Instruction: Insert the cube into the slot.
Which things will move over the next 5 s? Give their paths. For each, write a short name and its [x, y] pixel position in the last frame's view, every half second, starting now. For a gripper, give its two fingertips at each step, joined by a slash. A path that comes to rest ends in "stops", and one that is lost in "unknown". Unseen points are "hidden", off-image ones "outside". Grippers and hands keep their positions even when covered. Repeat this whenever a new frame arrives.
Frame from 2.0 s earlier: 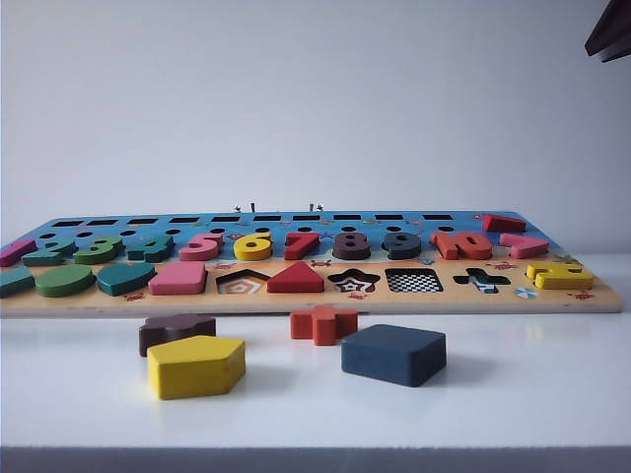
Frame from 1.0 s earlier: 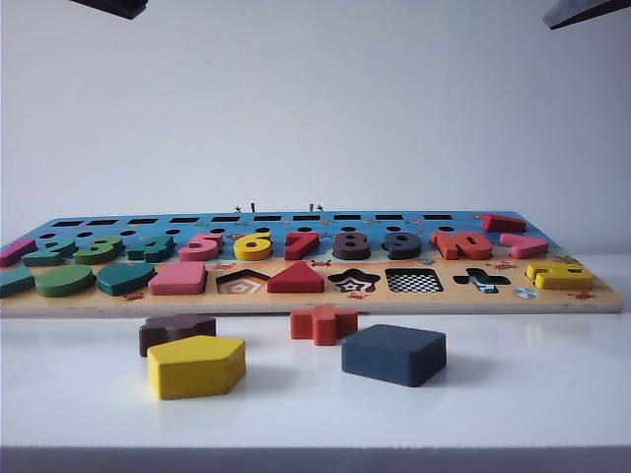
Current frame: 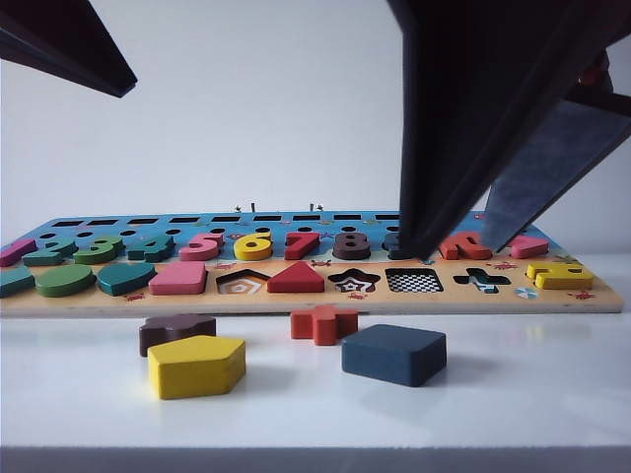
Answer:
dark blue square block: [393, 355] [393, 355] [393, 355] [393, 355] [391, 357] [384, 316] [393, 196] [418, 158] [407, 192] [405, 241] [408, 256]
robot's left gripper: [139, 98]/[139, 98] [144, 82]/[144, 82] [161, 68]/[161, 68] [180, 49]/[180, 49] [180, 50]/[180, 50] [180, 50]/[180, 50] [181, 48]/[181, 48] [206, 19]/[206, 19] [217, 2]/[217, 2] stops
robot's right gripper: [406, 247]/[486, 248] [345, 318]/[438, 299] [324, 350]/[422, 323] [319, 384]/[419, 346] [334, 377]/[394, 357] [345, 371]/[385, 359] [356, 179]/[396, 182] [403, 149]/[449, 159] [377, 188]/[421, 199] [376, 242]/[420, 251] [383, 264]/[427, 271]

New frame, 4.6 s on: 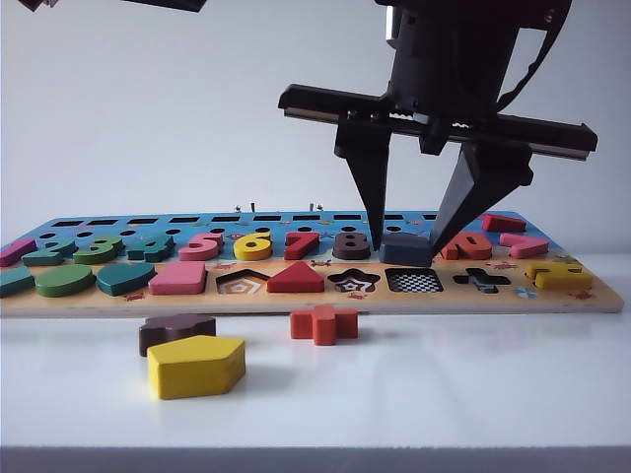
dark blue square block: [406, 250] [409, 258] [410, 263] [414, 266] [416, 268] [414, 272] stops
robot's right gripper: [377, 250]/[421, 258] [383, 264]/[426, 271] [384, 266]/[427, 273] [390, 269]/[434, 275] [390, 271]/[434, 277] [384, 278]/[429, 284] [389, 278]/[434, 283] [389, 274]/[433, 278] [389, 274]/[433, 279] [384, 274]/[438, 279] [378, 262]/[442, 269]

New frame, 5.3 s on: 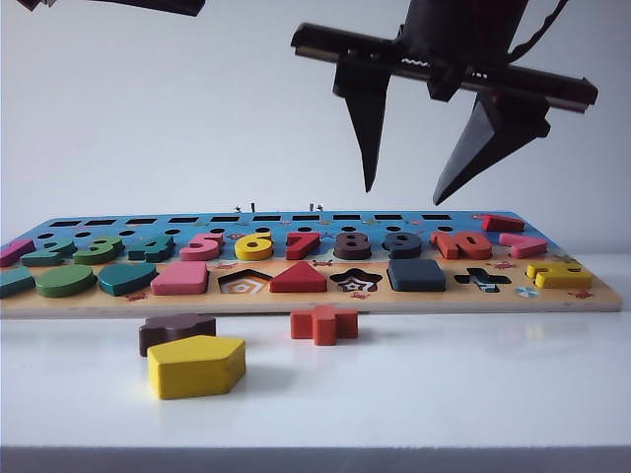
robot's left gripper: [213, 8]/[213, 8] outside outside outside outside outside outside outside stops
robot's right gripper: [367, 193]/[432, 206] [398, 114]/[431, 126] [562, 90]/[562, 90] outside outside outside outside outside stops

